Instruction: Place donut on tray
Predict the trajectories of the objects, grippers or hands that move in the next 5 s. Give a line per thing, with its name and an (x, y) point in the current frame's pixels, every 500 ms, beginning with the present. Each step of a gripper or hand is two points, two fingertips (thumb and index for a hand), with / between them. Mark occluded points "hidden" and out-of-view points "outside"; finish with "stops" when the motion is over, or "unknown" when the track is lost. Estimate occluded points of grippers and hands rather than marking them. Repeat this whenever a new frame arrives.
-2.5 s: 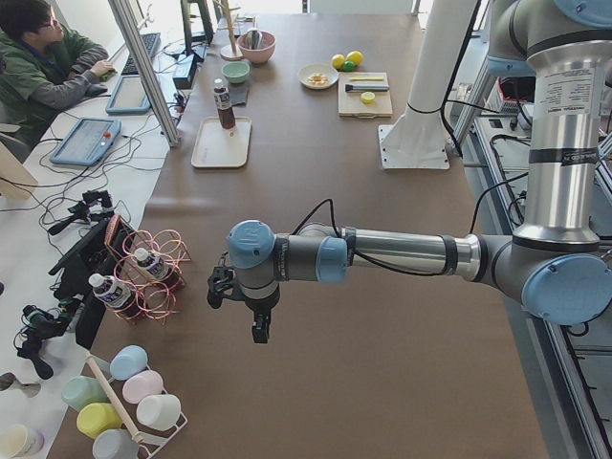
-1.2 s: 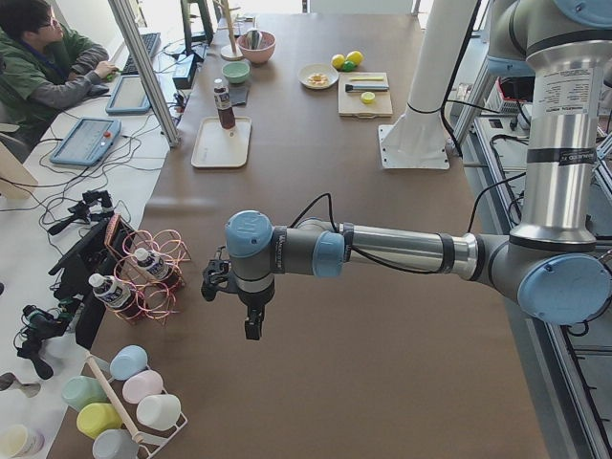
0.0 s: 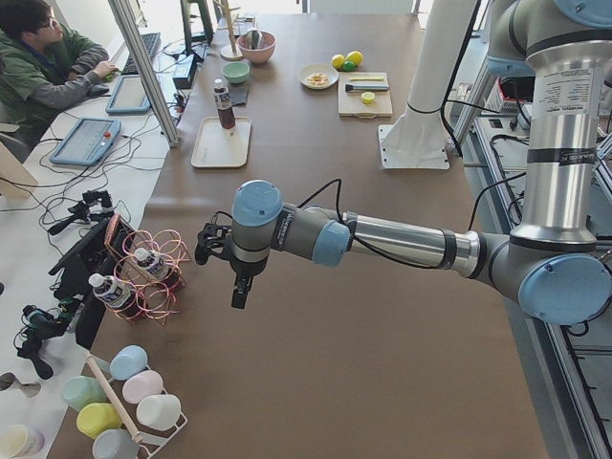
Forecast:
cream plate with donut: (318, 76) (318, 76) (318, 76) (318, 76) (318, 76) (318, 76) (312, 78) (303, 81) (294, 85) (279, 97) (284, 119)
robot's left gripper: (240, 304)/(249, 271) (239, 305)/(251, 274) (239, 306)/(252, 274) (239, 305)/(252, 273) (239, 303)/(252, 272) (239, 302)/(252, 271) (239, 302)/(252, 271) (239, 299)/(252, 268) (241, 287)/(252, 255) (243, 261)/(251, 229) (252, 230)/(257, 200)
robot's right gripper: (297, 4)/outside (297, 16)/(295, 8) (296, 42)/(297, 35) (307, 61)/(308, 54) (314, 64)/(315, 59) (316, 66)/(316, 62) (317, 66)/(317, 65) (312, 69)/(312, 69) (296, 74)/(297, 74) (284, 86)/(284, 86) (294, 108)/(294, 108)

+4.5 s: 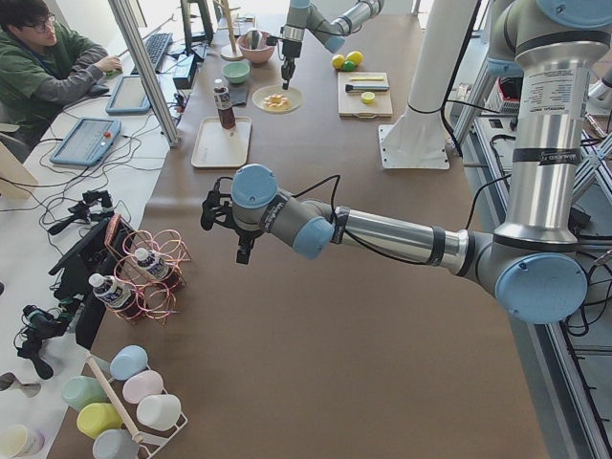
cream plate with donut: (277, 99) (285, 121) (292, 144) (297, 161) (294, 164) (293, 168) (293, 170) (294, 171) (293, 172) (285, 170) (277, 169)
human hand on the right: (115, 60)/(121, 67) (112, 57)/(118, 63) (108, 55)/(114, 59) stops
robot's left gripper: (244, 257)/(251, 226) (253, 229)/(258, 199) (266, 214)/(270, 185) (272, 214)/(276, 186) (282, 220)/(285, 194) (286, 217)/(289, 197) (288, 213)/(292, 195) (289, 206)/(291, 193) (290, 200)/(290, 198) (289, 201)/(289, 200) (282, 201)/(282, 199)
robot's right gripper: (283, 88)/(283, 88) (296, 110)/(297, 110) (308, 133)/(309, 133) (309, 146)/(310, 146) (308, 149)/(308, 148) (306, 152)/(306, 152) (305, 154)/(306, 154) (307, 156)/(307, 155) (307, 156)/(308, 155) (303, 152)/(308, 149) (297, 141)/(310, 134)

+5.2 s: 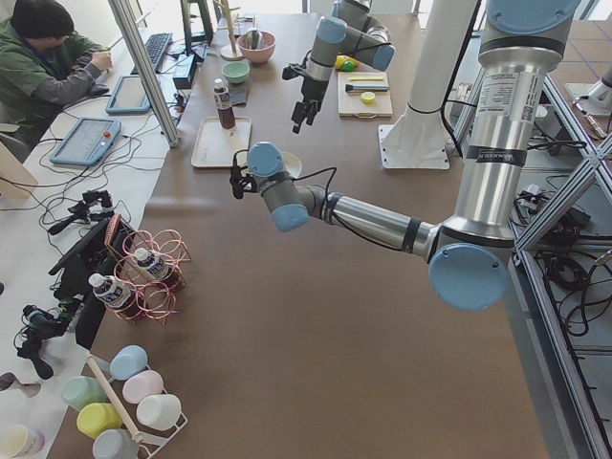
cream plate with donut: (274, 168) (247, 157) (221, 145) (217, 143) stops
robot's left gripper: (274, 195)/(274, 193) (254, 175)/(254, 173) (240, 158)/(239, 157) (227, 152)/(226, 151) (232, 146)/(231, 145) (240, 157)/(234, 149) (253, 180)/(242, 160) (254, 219)/(250, 196) (243, 278)/(250, 252) (257, 330)/(268, 299) (266, 344)/(276, 312)
robot's right gripper: (294, 132)/(307, 125) (277, 106)/(286, 96) (266, 82)/(269, 70) (267, 53)/(266, 43) (275, 36)/(272, 27) (282, 28)/(279, 19) (287, 23)/(284, 15) (292, 18)/(290, 9) (296, 12)/(295, 3) stops

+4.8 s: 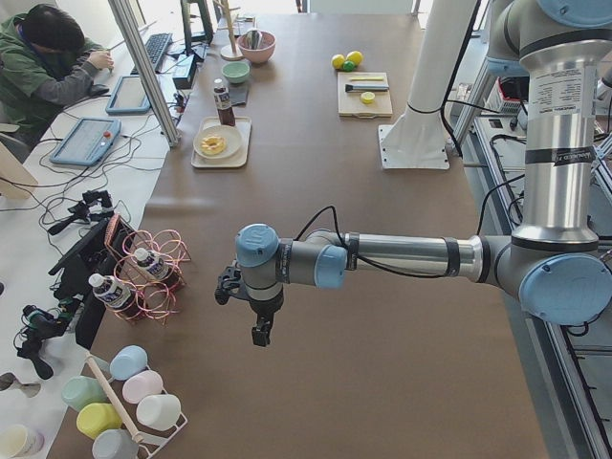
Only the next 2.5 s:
robot's left gripper: (266, 342)/(276, 310) (265, 346)/(275, 313) (269, 352)/(280, 318) stops

